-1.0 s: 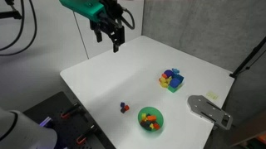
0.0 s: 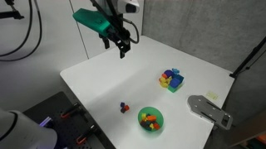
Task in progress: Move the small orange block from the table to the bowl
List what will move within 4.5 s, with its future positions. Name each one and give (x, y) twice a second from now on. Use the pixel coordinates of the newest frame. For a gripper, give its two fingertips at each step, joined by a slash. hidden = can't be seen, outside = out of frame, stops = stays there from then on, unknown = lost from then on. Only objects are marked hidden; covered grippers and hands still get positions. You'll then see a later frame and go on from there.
gripper: (121, 58)/(107, 49) (129, 74)/(119, 64) (134, 89)/(125, 79) (133, 102)/(125, 92) (132, 108)/(125, 99) (134, 111)/(126, 103) (135, 111)/(127, 104) (134, 110)/(126, 104) (132, 113)/(125, 106) (129, 111)/(126, 108)

